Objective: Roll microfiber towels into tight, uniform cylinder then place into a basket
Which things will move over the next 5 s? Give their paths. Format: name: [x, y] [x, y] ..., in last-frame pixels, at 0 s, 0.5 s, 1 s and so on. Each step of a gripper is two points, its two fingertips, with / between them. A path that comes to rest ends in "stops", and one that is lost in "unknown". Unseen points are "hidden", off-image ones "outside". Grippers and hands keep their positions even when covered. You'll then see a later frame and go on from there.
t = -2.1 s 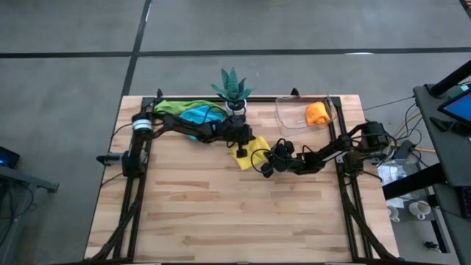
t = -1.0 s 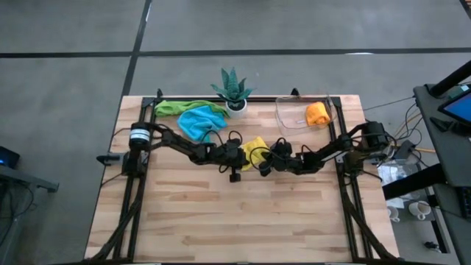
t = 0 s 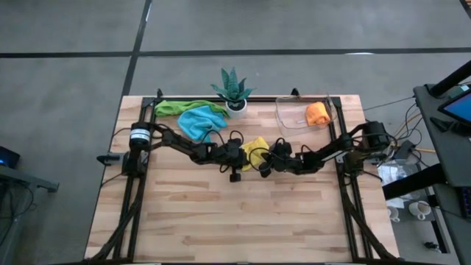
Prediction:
robot's left gripper: [248, 164]/[248, 164] [247, 172]/[247, 172] [248, 171]/[248, 171] [249, 168]/[249, 168] [253, 157]/[253, 157] [253, 153]/[253, 153] [252, 147]/[252, 147] [245, 160]/[245, 160] [239, 152]/[239, 152] stops

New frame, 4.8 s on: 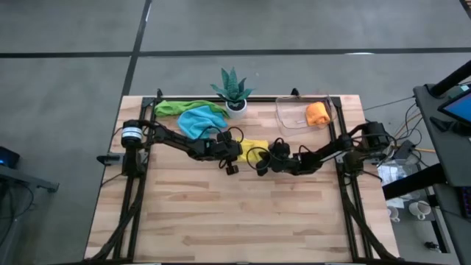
robot's right gripper: [259, 153]/[259, 153] [258, 149]/[258, 149] [260, 143]/[260, 142] [260, 138]/[260, 138] [261, 138]/[261, 138] [256, 150]/[259, 145] [253, 147]/[260, 139] [257, 146]/[263, 140] [259, 145]/[262, 143] [254, 145]/[255, 145] [254, 145]/[254, 145]

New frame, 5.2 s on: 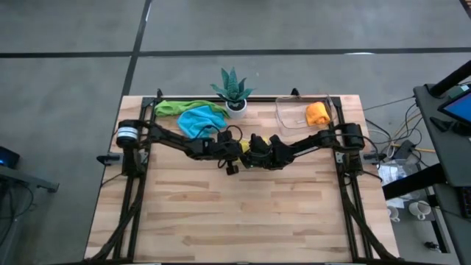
robot's left gripper: [242, 153]/[242, 153] [235, 153]/[235, 153] [235, 149]/[235, 149] [256, 148]/[256, 148] [258, 143]/[258, 143] [254, 140]/[254, 140] [256, 141]/[256, 141] [257, 147]/[257, 147] [256, 145]/[256, 145] stops
robot's right gripper: [254, 145]/[254, 144] [250, 146]/[255, 143] [257, 146]/[262, 140] [276, 154]/[277, 154] [272, 158]/[272, 158] [265, 159]/[265, 159] [267, 156]/[267, 156] [268, 156]/[268, 156] [267, 157]/[267, 157] [262, 159]/[262, 159] [259, 151]/[259, 151]

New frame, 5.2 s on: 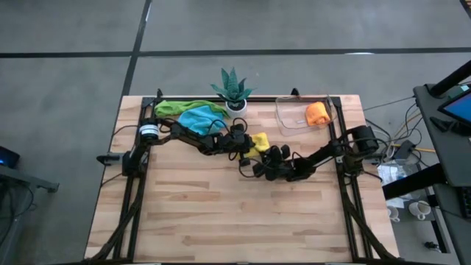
yellow microfiber towel: [255, 145] [257, 144] [256, 145] [256, 145] [256, 145] [255, 144] [256, 144] [255, 142] [254, 148] [256, 157] [256, 157]
robot's left gripper: [254, 144]/[254, 144] [254, 144]/[254, 144] [254, 144]/[254, 144] [254, 144]/[254, 144] [254, 144]/[254, 144] [254, 143]/[254, 143] [260, 149]/[260, 149] [255, 146]/[255, 146] [249, 160]/[249, 160] [250, 169]/[250, 169] [251, 169]/[251, 169]
robot's right gripper: [260, 152]/[260, 152] [267, 150]/[267, 150] [274, 148]/[274, 147] [263, 144]/[263, 144] [261, 148]/[261, 148] [260, 151]/[260, 150] [260, 151]/[260, 151] [262, 150]/[262, 150] [265, 148]/[267, 147] [261, 160]/[268, 157] [258, 161]/[264, 157]

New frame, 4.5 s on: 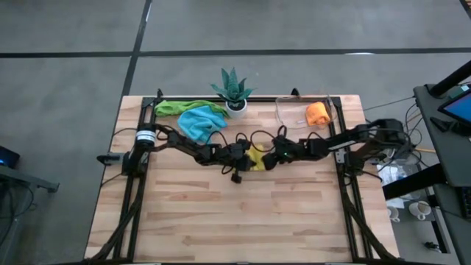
yellow microfiber towel: [256, 157] [256, 157] [257, 157] [265, 158] [274, 156] [276, 156] [275, 158] [275, 158] [275, 158] [275, 157] [270, 160]
robot's left gripper: [250, 169]/[250, 169] [251, 169]/[251, 169] [251, 169]/[251, 169] [256, 168]/[256, 168] [266, 170]/[266, 170] [268, 156]/[268, 156] [268, 154]/[268, 154] [265, 157]/[265, 157] stops
robot's right gripper: [261, 160]/[268, 157] [258, 161]/[264, 157] [259, 160]/[263, 158] [274, 158]/[274, 158] [296, 154]/[296, 154] [295, 157]/[295, 157] [293, 157]/[293, 157] [292, 155]/[292, 155] [294, 152]/[294, 152] [293, 147]/[293, 147] [283, 152]/[283, 152]

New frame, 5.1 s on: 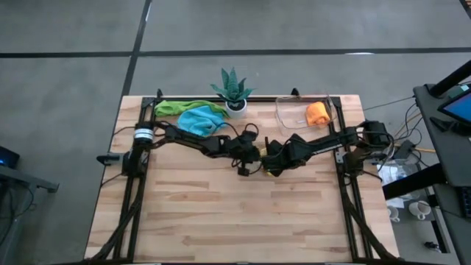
yellow microfiber towel: [269, 161] [263, 162] [254, 165] [244, 174] [250, 165] [260, 151] [261, 147] stops
robot's left gripper: [261, 156]/[261, 156] [245, 146]/[245, 146] [248, 143]/[248, 143] [249, 145]/[249, 145] [244, 144]/[244, 144] [247, 157]/[247, 157] [260, 154]/[260, 154] [260, 153]/[260, 153] [248, 154]/[248, 154] [254, 150]/[254, 150] [260, 146]/[260, 146]
robot's right gripper: [282, 152]/[282, 152] [276, 154]/[276, 154] [269, 158]/[269, 158] [256, 166]/[256, 166] [263, 161]/[263, 161] [273, 149]/[273, 149] [277, 150]/[278, 150] [270, 149]/[270, 149] stops

